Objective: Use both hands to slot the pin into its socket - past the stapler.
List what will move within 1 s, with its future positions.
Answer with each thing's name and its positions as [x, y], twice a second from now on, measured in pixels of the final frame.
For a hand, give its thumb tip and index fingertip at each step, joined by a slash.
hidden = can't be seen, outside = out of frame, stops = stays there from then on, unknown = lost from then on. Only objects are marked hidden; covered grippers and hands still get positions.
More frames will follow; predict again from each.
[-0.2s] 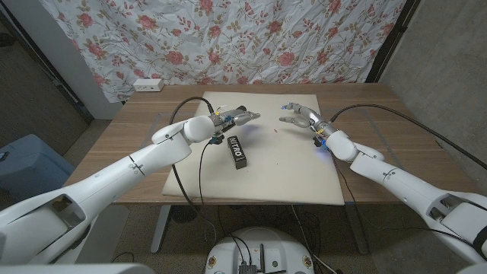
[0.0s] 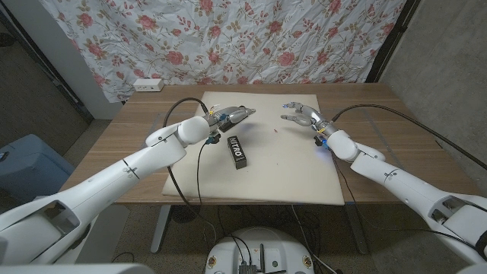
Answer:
left robot hand: [255, 110]/[250, 110] [245, 102]/[243, 103] [235, 98]/[232, 98]
right robot hand: [281, 116]/[283, 106] [285, 112]/[288, 103] [288, 107]/[293, 100]

